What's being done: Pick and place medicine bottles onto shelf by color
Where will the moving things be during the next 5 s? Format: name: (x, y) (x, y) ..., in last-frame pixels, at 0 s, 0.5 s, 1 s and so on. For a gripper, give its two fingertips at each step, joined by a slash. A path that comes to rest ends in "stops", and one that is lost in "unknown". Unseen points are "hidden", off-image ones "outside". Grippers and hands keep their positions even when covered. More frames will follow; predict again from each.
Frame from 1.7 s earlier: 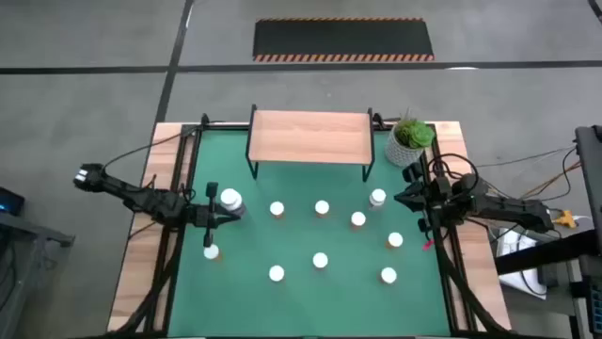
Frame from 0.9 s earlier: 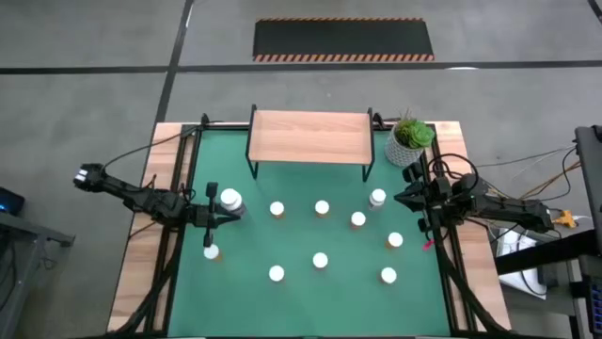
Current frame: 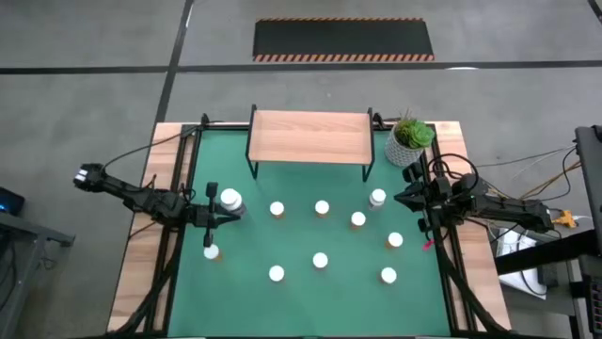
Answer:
robot's left gripper: (241, 219)/(241, 219) (241, 219)/(241, 219) (241, 217)/(241, 217) (224, 201)/(224, 201) (215, 186)/(215, 186) (227, 175)/(227, 175) (254, 173)/(254, 173) (271, 183)/(271, 183) (231, 191)/(231, 191) (219, 185)/(233, 188) (223, 194)/(243, 200)

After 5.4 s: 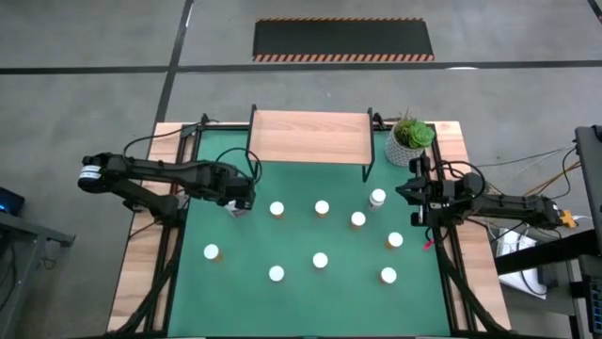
large white-capped medicine bottle: (234, 202) (255, 195) (275, 187) (295, 180) (284, 148) (278, 139) (271, 138) (267, 137) stops
robot's left gripper: (224, 195)/(240, 199) (231, 195)/(243, 199) (262, 193)/(272, 203) (285, 165)/(294, 177) (276, 131)/(284, 143) (272, 124)/(279, 137) (262, 126)/(269, 138) (259, 125)/(267, 137) (258, 123)/(268, 140) (252, 118)/(262, 136) (261, 123)/(266, 134)

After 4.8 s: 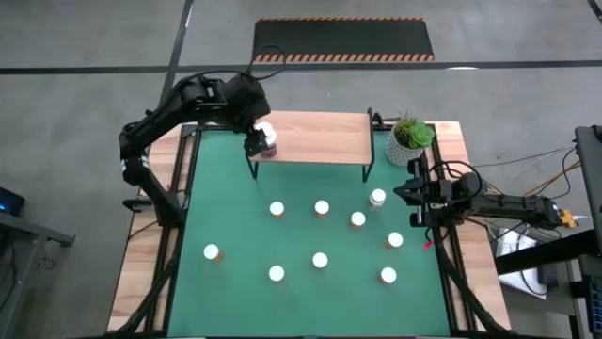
robot's left gripper: (257, 119)/(264, 135) (261, 127)/(262, 129) (260, 130)/(260, 130) (262, 128)/(262, 128) (289, 169)/(289, 169) (287, 198)/(287, 198) (282, 191)/(282, 191) (263, 182)/(263, 182) (263, 184)/(263, 184) (263, 184)/(263, 184) (260, 178)/(260, 178)
robot's right gripper: (384, 192)/(384, 192) (383, 193)/(383, 193) (383, 193)/(383, 193) (383, 193)/(383, 193) (378, 195)/(378, 195) (381, 193)/(381, 193) (377, 186)/(377, 186) (350, 189)/(350, 189) (334, 205)/(334, 205) (328, 213)/(328, 213) (326, 210)/(325, 208)

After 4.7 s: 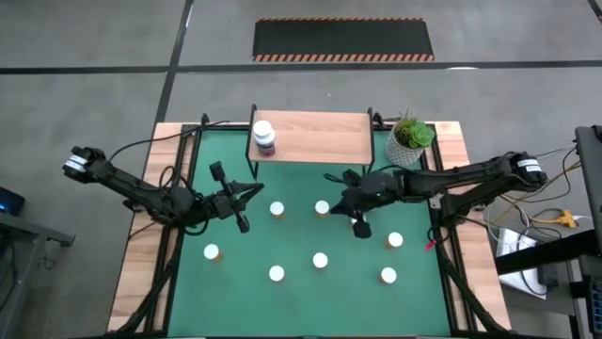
orange pill bottle: (322, 209) (322, 209) (322, 209) (320, 209) (319, 210) (319, 210) (317, 206) (302, 184) (296, 164) (294, 152) (293, 149)
robot's left gripper: (263, 184)/(263, 184) (257, 173)/(257, 173) (249, 164)/(250, 164) (249, 164)/(249, 164) (249, 164)/(250, 164) (251, 171)/(251, 171) (261, 211)/(261, 211) (255, 215)/(255, 215) stops
robot's right gripper: (330, 212)/(330, 212) (323, 212)/(322, 205) (321, 219)/(321, 201) (322, 217)/(322, 198) (321, 215)/(321, 203) (323, 219)/(323, 207) (318, 213)/(318, 200) (303, 185)/(304, 171) (295, 163)/(297, 150) (292, 152)/(295, 140) (293, 151)/(296, 139)

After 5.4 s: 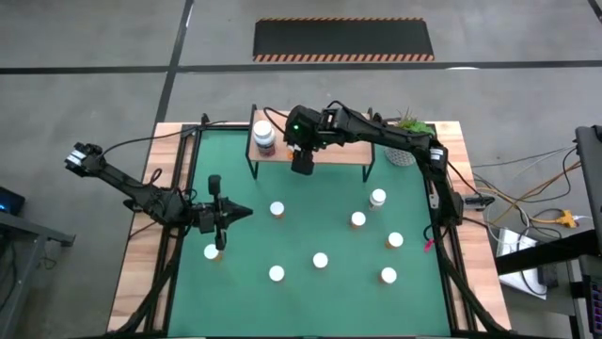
robot's right gripper: (294, 153)/(297, 141) (291, 152)/(295, 137) (297, 150)/(299, 137) (296, 163)/(296, 163) (293, 156)/(293, 156) (292, 153)/(292, 153) (296, 159)/(296, 158) (297, 186)/(297, 186) (286, 202)/(286, 202) (282, 207)/(282, 204) (278, 217)/(279, 199)

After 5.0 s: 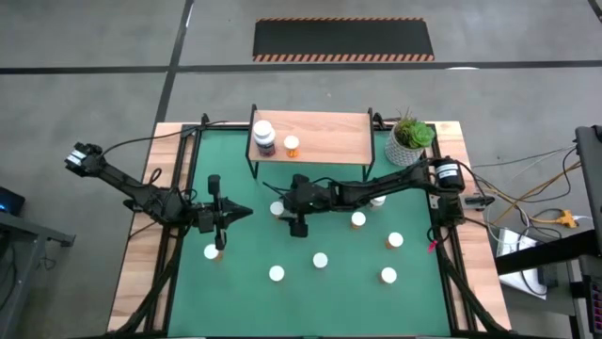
orange pill bottle: (277, 210) (277, 210) (277, 210) (279, 211) (290, 200) (307, 165) (316, 140) (312, 132) stops
robot's right gripper: (278, 217)/(279, 199) (276, 218)/(278, 199) (274, 215)/(276, 201) (276, 215)/(277, 202) (288, 206)/(288, 193) (304, 166)/(306, 153) (314, 138)/(319, 127) (308, 135)/(311, 123) (305, 130)/(309, 120) stops

